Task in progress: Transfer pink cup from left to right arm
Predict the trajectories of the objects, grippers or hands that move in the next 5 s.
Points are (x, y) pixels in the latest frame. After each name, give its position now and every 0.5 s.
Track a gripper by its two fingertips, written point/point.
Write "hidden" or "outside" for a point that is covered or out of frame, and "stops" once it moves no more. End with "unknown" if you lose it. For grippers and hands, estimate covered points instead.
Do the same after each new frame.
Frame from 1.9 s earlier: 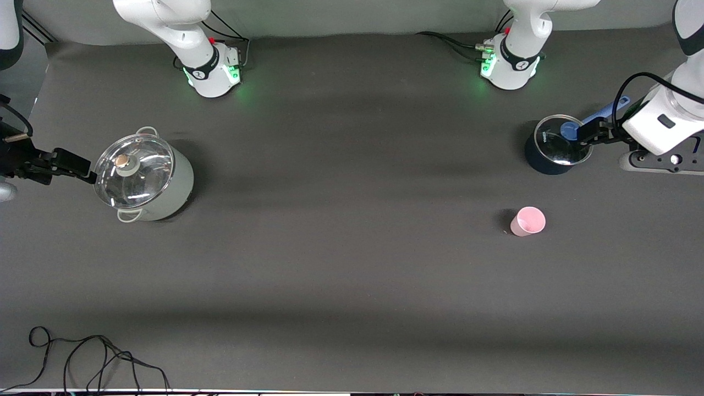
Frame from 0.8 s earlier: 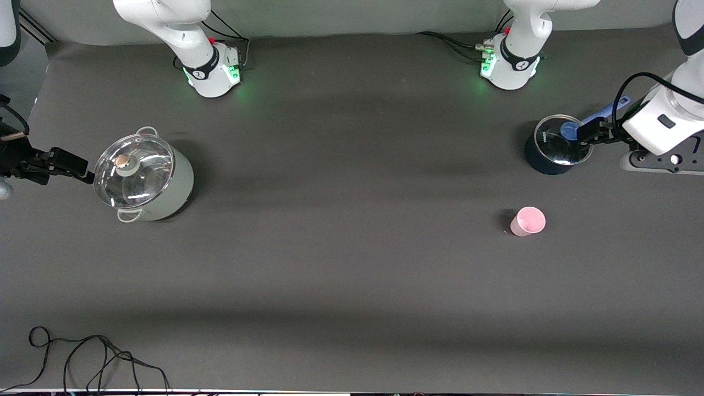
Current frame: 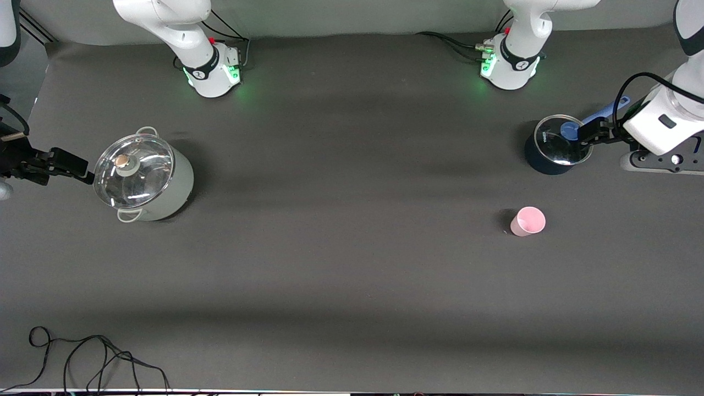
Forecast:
robot's left gripper: (582, 146)/(629, 148) (582, 147)/(628, 149) (579, 160)/(623, 163) (581, 175)/(622, 179) (567, 182)/(601, 199) (586, 184)/(608, 215) (574, 190)/(586, 222) (549, 193)/(556, 222) (537, 199)/(545, 227) (529, 206)/(537, 233) (516, 210)/(524, 238)

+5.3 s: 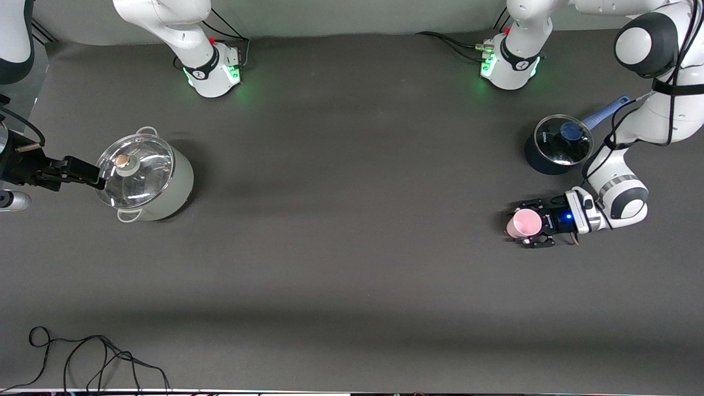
pink cup: (524, 223) (512, 231) (478, 244) (419, 253) (366, 235) (319, 208) (284, 193) (267, 191) (259, 190) stops
robot's left gripper: (508, 216)/(514, 239) (506, 225)/(511, 245) (462, 238)/(467, 259) (403, 252)/(410, 274) (352, 234)/(361, 257) (306, 215)/(319, 240) (275, 195)/(287, 219) (253, 195)/(266, 217) stops
robot's right gripper: (61, 187)/(102, 185) (61, 187)/(102, 185) (61, 187)/(101, 185) (79, 179)/(119, 184) (130, 148)/(163, 166) (157, 132)/(177, 161) (168, 132)/(187, 162) (178, 134)/(196, 165) (208, 157)/(227, 188) (218, 159)/(238, 187) (229, 155)/(249, 182)

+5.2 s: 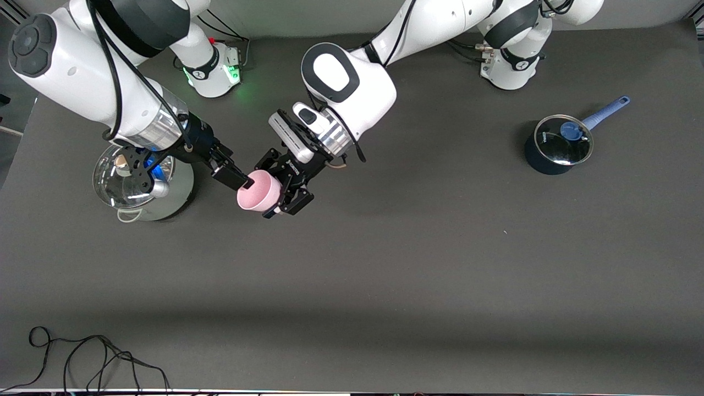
pink cup: (259, 190) (259, 190) (259, 190) (260, 193) (261, 196) (262, 199) (224, 231) (185, 264) (116, 279) (97, 278) (128, 276)
robot's left gripper: (249, 197)/(263, 218) (249, 197)/(263, 218) (249, 197)/(263, 218) (250, 198)/(264, 219) (250, 199)/(265, 220) (251, 197)/(270, 223) (252, 196)/(275, 227) (250, 194)/(273, 225) (279, 225)/(296, 261) (358, 213)/(363, 255) (456, 152)/(455, 198)
robot's right gripper: (230, 157)/(249, 184) (233, 165)/(252, 192) (242, 177)/(251, 191) (248, 189)/(249, 192) (248, 190)/(250, 192) (250, 191)/(252, 192) (246, 202)/(246, 203) (179, 251)/(180, 253) (98, 273)/(99, 274) (72, 274)/(74, 274) (116, 280)/(118, 280)

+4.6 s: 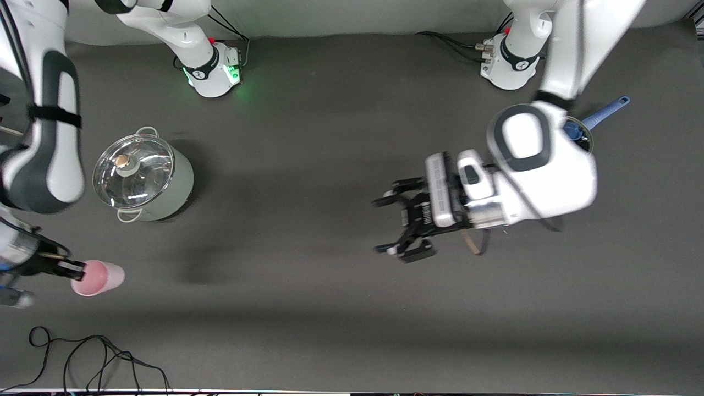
pink cup: (98, 277) (134, 276) (144, 276) (150, 276) stops
robot's left gripper: (375, 204)/(377, 247) (471, 143)/(472, 189) (539, 100)/(566, 142) (548, 108)/(595, 126) (553, 132)/(596, 143) (546, 131)/(590, 140) (550, 131)/(594, 139) (585, 136)/(631, 139) (581, 146)/(628, 153) (576, 151)/(623, 160) (576, 154)/(622, 162)
robot's right gripper: (81, 277)/(82, 277) (121, 279)/(123, 279) (136, 280)/(138, 280) (134, 282)/(144, 281) (118, 276)/(148, 274) (69, 231)/(104, 227) (61, 189)/(99, 187) (49, 177)/(88, 176) (56, 168)/(94, 169) (57, 167)/(95, 168) (61, 167)/(100, 167)

